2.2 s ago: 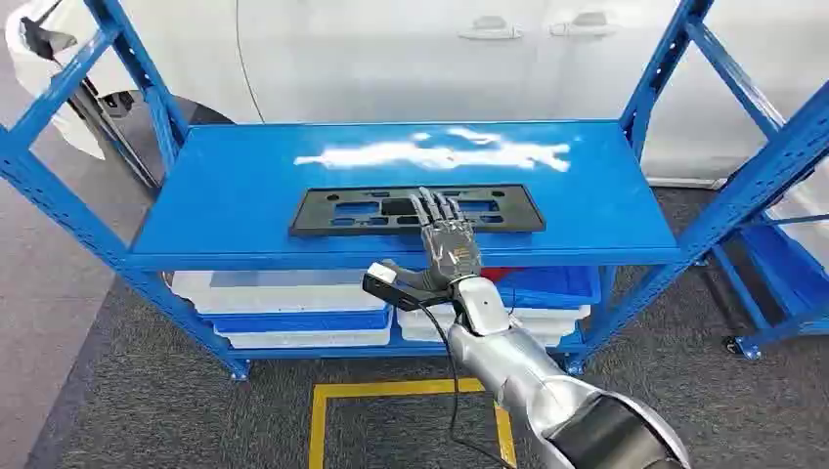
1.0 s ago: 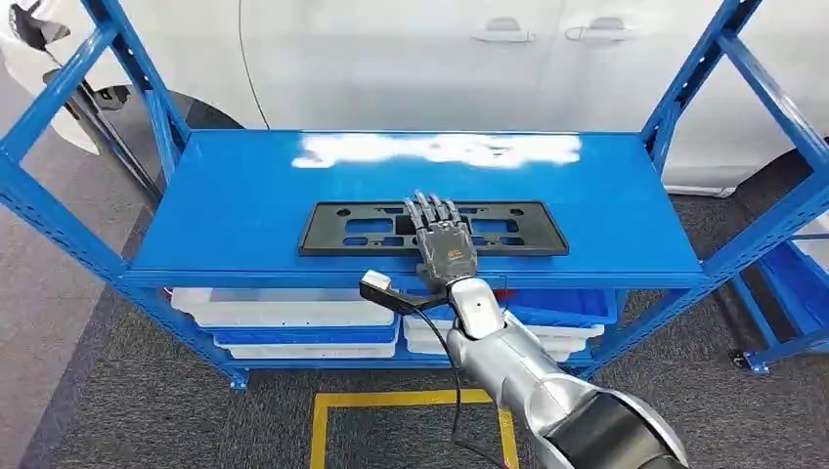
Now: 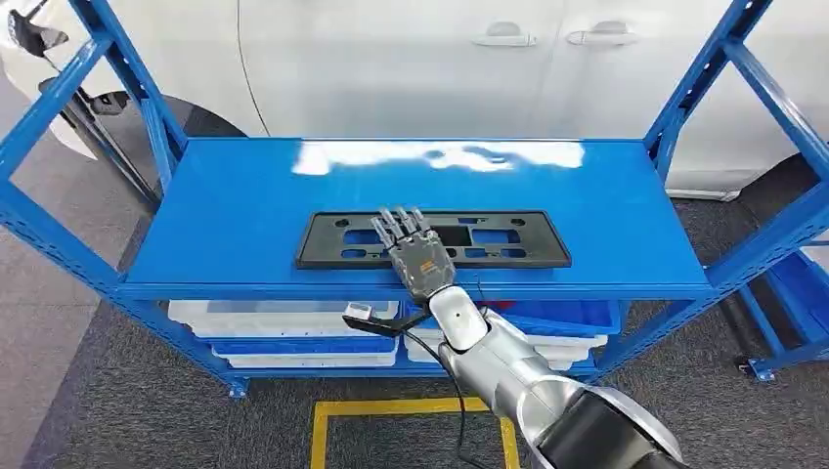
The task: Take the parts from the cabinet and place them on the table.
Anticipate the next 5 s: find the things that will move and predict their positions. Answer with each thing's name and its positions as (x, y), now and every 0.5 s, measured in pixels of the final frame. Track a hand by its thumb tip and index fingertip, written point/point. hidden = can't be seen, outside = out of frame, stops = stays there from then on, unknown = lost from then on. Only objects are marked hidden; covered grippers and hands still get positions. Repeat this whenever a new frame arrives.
black license plate bracket: (433, 240) (422, 247) (426, 250) (440, 250) (453, 250) (426, 208) (432, 195) (491, 244) (503, 271) (523, 316) (512, 302)
right robot hand: (405, 284)/(374, 220) (396, 288)/(360, 232) (396, 285)/(364, 238) (401, 277)/(378, 240) (407, 269)/(393, 242) (401, 221)/(392, 189) (435, 219)/(424, 182) (495, 295)/(484, 260) (493, 327)/(494, 283) (506, 358)/(510, 322) (500, 339)/(497, 303)

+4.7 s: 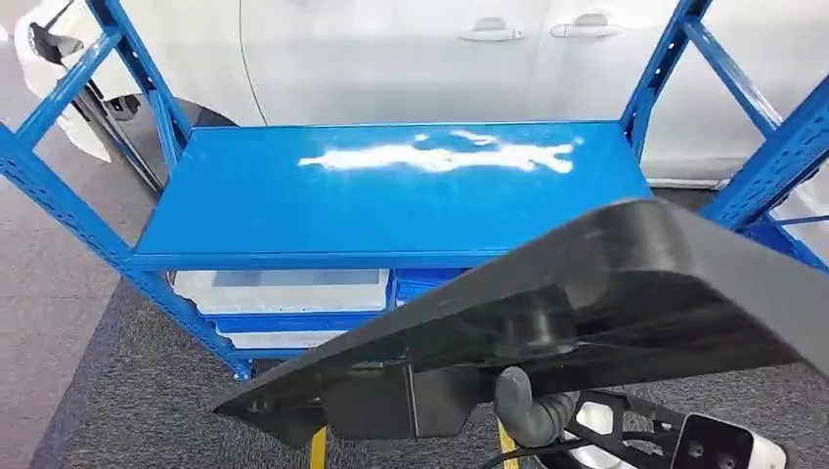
black license plate bracket: (531, 334) (499, 280) (516, 286) (528, 294) (541, 300) (557, 322) (578, 325) (585, 294) (601, 262) (612, 262) (601, 297)
right robot hand: (512, 371)/(516, 337) (492, 319)/(484, 280) (506, 326)/(501, 286) (518, 334)/(515, 297) (529, 342)/(529, 307) (547, 354)/(550, 323) (582, 350)/(578, 321) (600, 327)/(591, 296) (631, 301)/(614, 269) (646, 297)/(625, 268) (619, 326)/(607, 300)

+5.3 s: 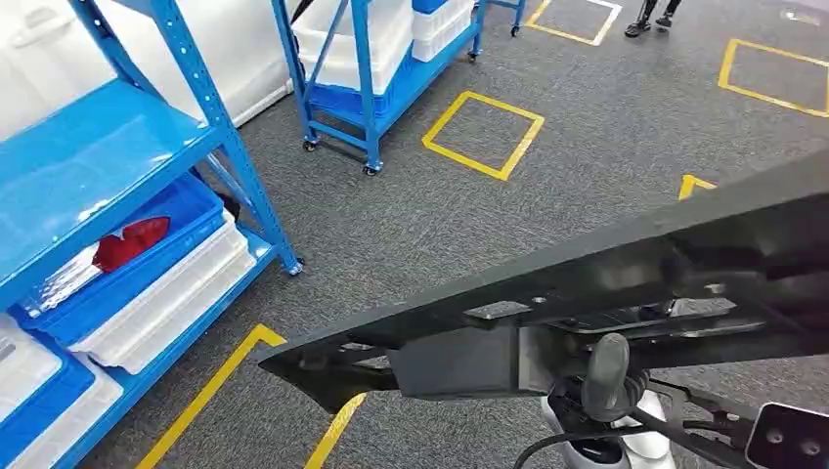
black license plate bracket: (598, 304) (606, 298) (590, 271) (580, 247) (588, 243) (591, 240) (587, 237) (583, 234) (576, 228) (570, 222) (564, 217)
right robot hand: (613, 336)/(602, 308) (626, 328)/(613, 299) (606, 311)/(583, 286) (593, 295)/(561, 274) (600, 292)/(567, 271) (603, 290)/(569, 269) (598, 290)/(564, 269) (593, 290)/(560, 268) (587, 283)/(552, 261) (580, 276)/(546, 255) (574, 271)/(540, 250)

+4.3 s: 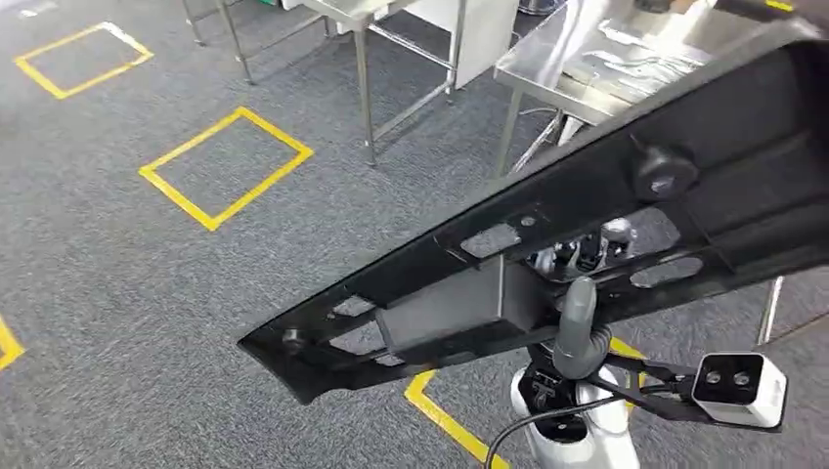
black license plate bracket: (573, 224) (566, 219) (560, 214) (554, 209) (554, 205) (553, 211) (560, 219) stops
right robot hand: (583, 279)/(548, 257) (577, 273)/(542, 252) (571, 268)/(537, 248) (565, 263)/(531, 244) (563, 259)/(530, 240) (562, 267)/(530, 246) (570, 276)/(535, 255) stops

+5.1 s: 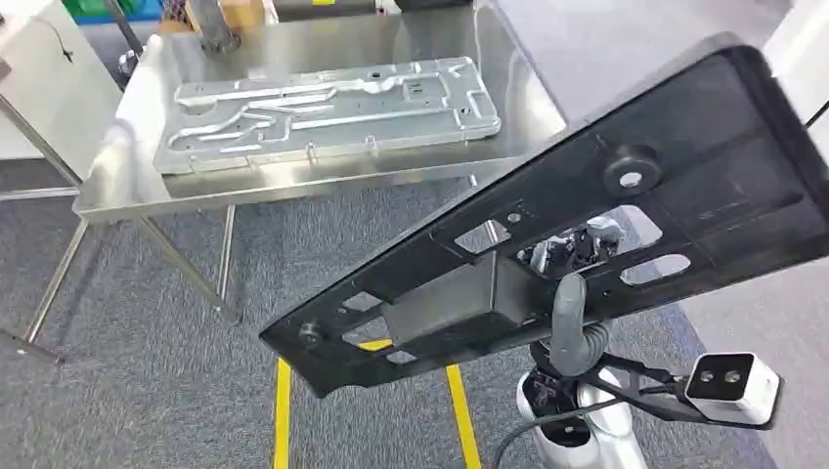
black license plate bracket: (562, 219) (566, 217) (568, 216) (594, 163) (604, 108) (526, 168) (448, 228) (414, 239) (391, 239) (393, 238) (404, 235)
right robot hand: (571, 275)/(541, 254) (575, 274)/(545, 252) (577, 273)/(547, 251) (591, 207)/(577, 172) (577, 130)/(583, 84) (485, 188)/(484, 154) (393, 246)/(384, 224) (354, 252)/(337, 223) (329, 245)/(302, 205) (552, 203)/(555, 170) (786, 184)/(818, 163)

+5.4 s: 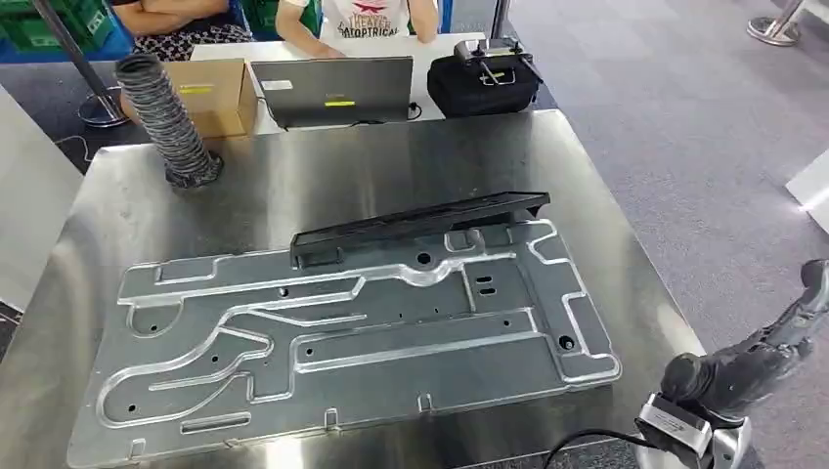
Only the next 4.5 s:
black license plate bracket: (420, 225) (396, 200) (393, 175) (390, 151) (402, 133) (389, 108) (399, 85) (388, 61) (393, 43) (383, 29)
right robot hand: (810, 268)/(827, 259) (760, 372)/(780, 317) outside outside outside outside outside outside outside outside

